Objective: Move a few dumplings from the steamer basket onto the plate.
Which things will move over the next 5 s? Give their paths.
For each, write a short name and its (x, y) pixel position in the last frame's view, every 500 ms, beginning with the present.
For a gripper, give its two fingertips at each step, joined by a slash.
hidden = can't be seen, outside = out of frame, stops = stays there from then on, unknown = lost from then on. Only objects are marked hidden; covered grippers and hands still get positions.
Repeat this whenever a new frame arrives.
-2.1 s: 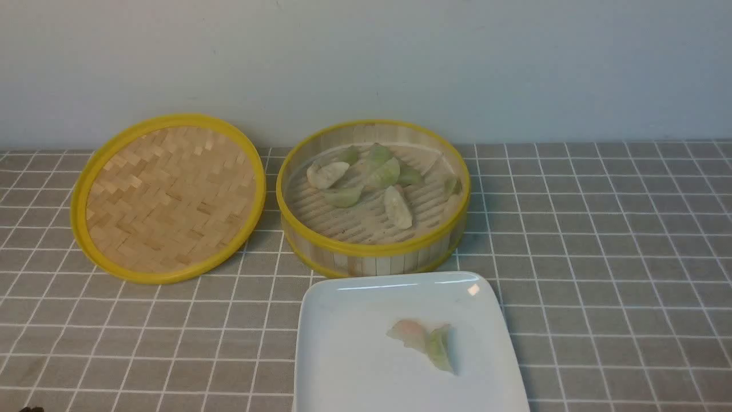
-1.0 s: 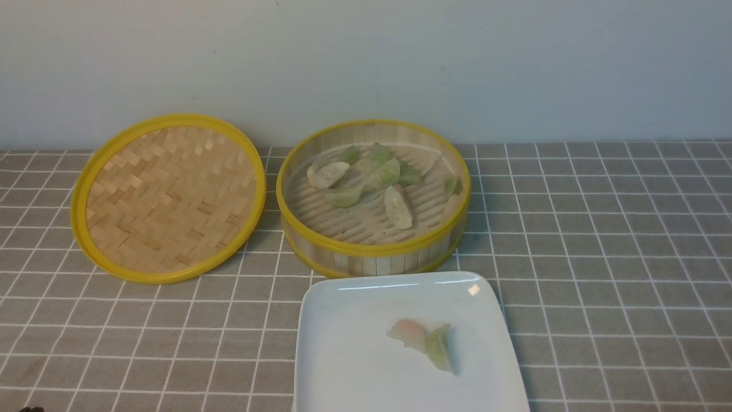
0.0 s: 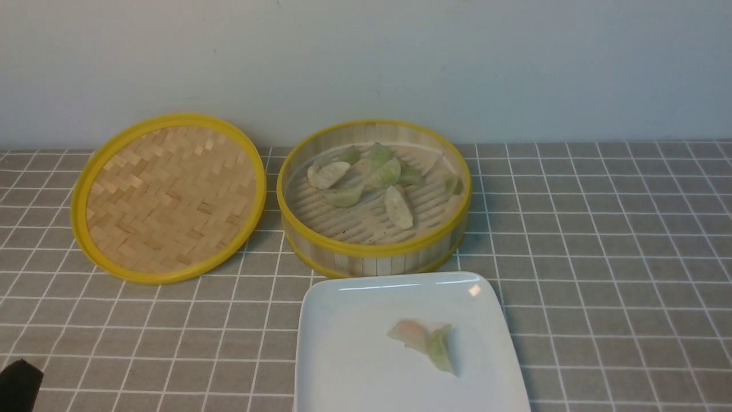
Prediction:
white dumpling: (398, 208) (398, 208) (398, 208) (398, 209) (398, 209) (407, 187) (444, 250) (432, 342) (416, 373) (420, 378) (424, 378)
robot's left gripper: (32, 375)/(32, 375) outside (12, 250)/(12, 250) (30, 337)/(30, 337) outside outside outside outside outside (13, 313)/(13, 313) (40, 339)/(40, 339)
robot's right gripper: outside outside (485, 103)/(485, 103) (380, 161)/(396, 158) (379, 206)/(413, 199) (396, 182)/(414, 179) (429, 239)/(450, 230) (419, 374)/(439, 364) (398, 294)/(438, 274) (397, 197)/(429, 179) (381, 205)/(402, 193)

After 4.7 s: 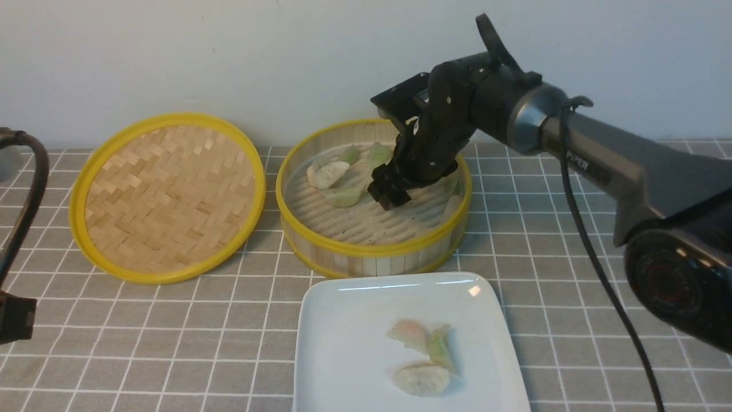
pale pink dumpling: (392, 197) (394, 200) (428, 277) (457, 328) (482, 361) (487, 370) stops
green dumpling: (342, 197) (342, 197) (342, 197) (342, 197) (342, 197) (342, 197) (342, 197) (342, 197) (343, 188) (347, 153) (340, 196)
robot's left gripper: (20, 320)/(20, 320) (45, 339)/(45, 339) (83, 337)/(83, 337) (90, 297)/(90, 297) (142, 278)/(142, 278) (285, 172)/(285, 172) (325, 167)/(346, 177) (351, 180)/(374, 196) (345, 193)/(358, 203) (356, 136)/(369, 143) (346, 215)/(361, 222)
robot's right gripper: (385, 200)/(415, 182) (389, 212)/(410, 200) (398, 184)/(426, 172) (441, 332)/(467, 316) (443, 307)/(487, 283) (536, 167)/(545, 162) outside outside outside outside outside

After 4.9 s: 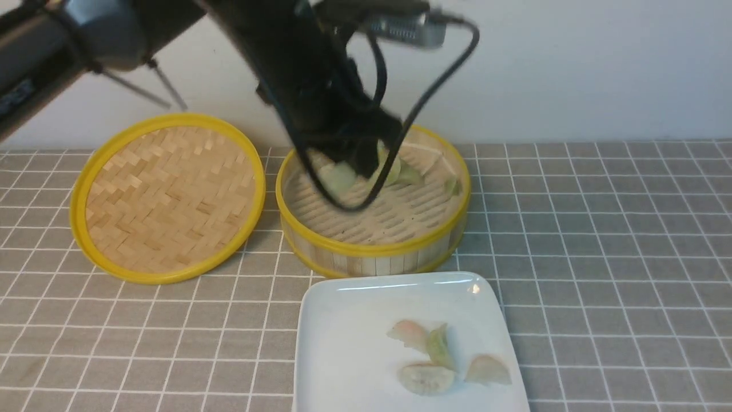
green dumpling: (340, 175) (339, 334) (378, 394) (384, 401) stops
robot's left gripper: (351, 177)/(366, 183) (360, 341)/(374, 349) (363, 329)/(395, 348) (381, 273)/(382, 273) (238, 111)/(238, 111) outside outside outside (26, 407)/(26, 407) outside outside

